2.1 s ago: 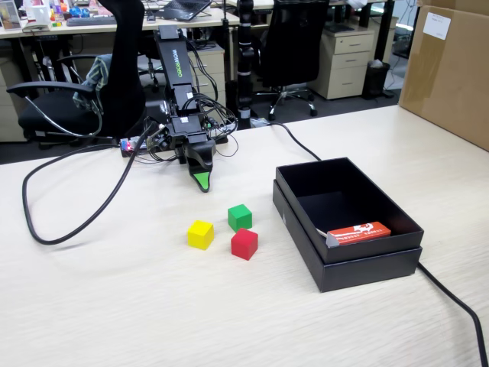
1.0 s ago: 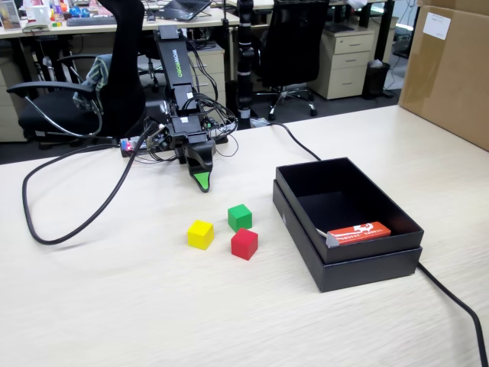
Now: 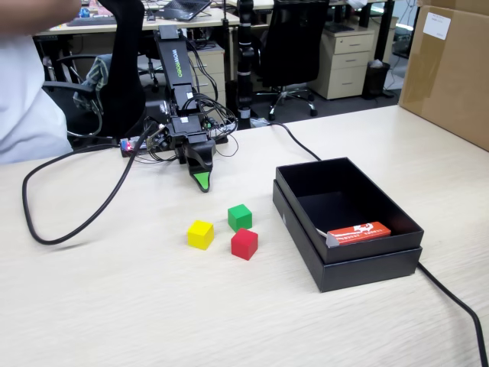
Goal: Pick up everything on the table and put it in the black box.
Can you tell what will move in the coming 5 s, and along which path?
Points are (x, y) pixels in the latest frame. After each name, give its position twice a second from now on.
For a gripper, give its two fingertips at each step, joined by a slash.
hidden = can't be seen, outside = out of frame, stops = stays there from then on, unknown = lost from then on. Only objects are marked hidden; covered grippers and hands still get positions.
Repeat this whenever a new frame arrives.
yellow cube: (200, 235) (200, 235) (200, 235) (200, 235) (206, 228) (233, 191) (261, 155) (330, 171) (328, 209) stops
black robot gripper: (206, 190)/(205, 171) (200, 188)/(199, 180) (193, 196)/(192, 202) (197, 220)/(195, 237) (204, 221)/(202, 238) (229, 189)/(235, 201) (253, 158)/(268, 164) (320, 170)/(346, 173) (317, 204)/(348, 194) (266, 186)/(288, 189) (240, 191)/(257, 203)

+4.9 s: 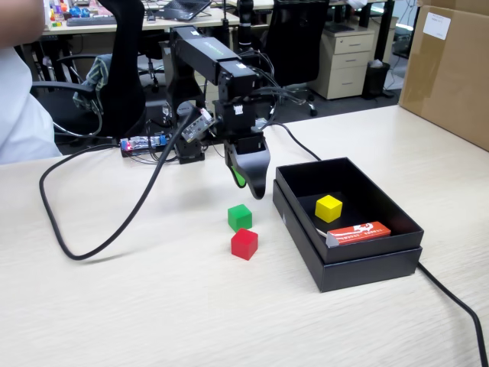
green cube: (240, 218) (240, 218) (240, 219) (285, 173) (325, 169) (315, 191) (303, 214) stops
black robot gripper: (241, 187)/(259, 198) (234, 208)/(248, 224) (236, 219)/(244, 231) (277, 179)/(291, 183) (318, 178)/(333, 180) (309, 199)/(322, 201) (304, 179)/(333, 177) (258, 190)/(274, 193) (239, 225)/(246, 238) (241, 240)/(247, 258) (242, 245)/(251, 263)

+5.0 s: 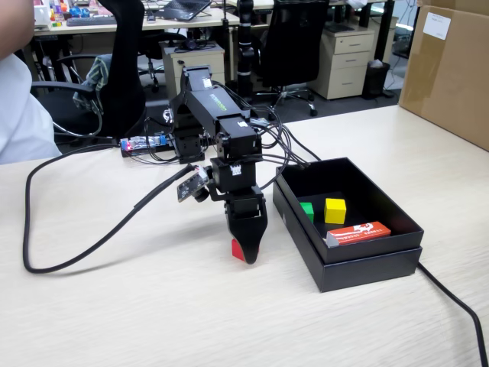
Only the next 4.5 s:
red cube: (245, 246) (244, 241) (293, 164) (313, 178) (318, 202) (319, 206) stops
black robot gripper: (242, 245)/(251, 263) (241, 241)/(249, 259) (285, 169)/(305, 173) (304, 180)/(325, 187) (307, 176)/(334, 177) (262, 151)/(279, 140) (220, 159)/(225, 146) (203, 183)/(203, 172) (204, 191)/(204, 171) (203, 191)/(203, 171)

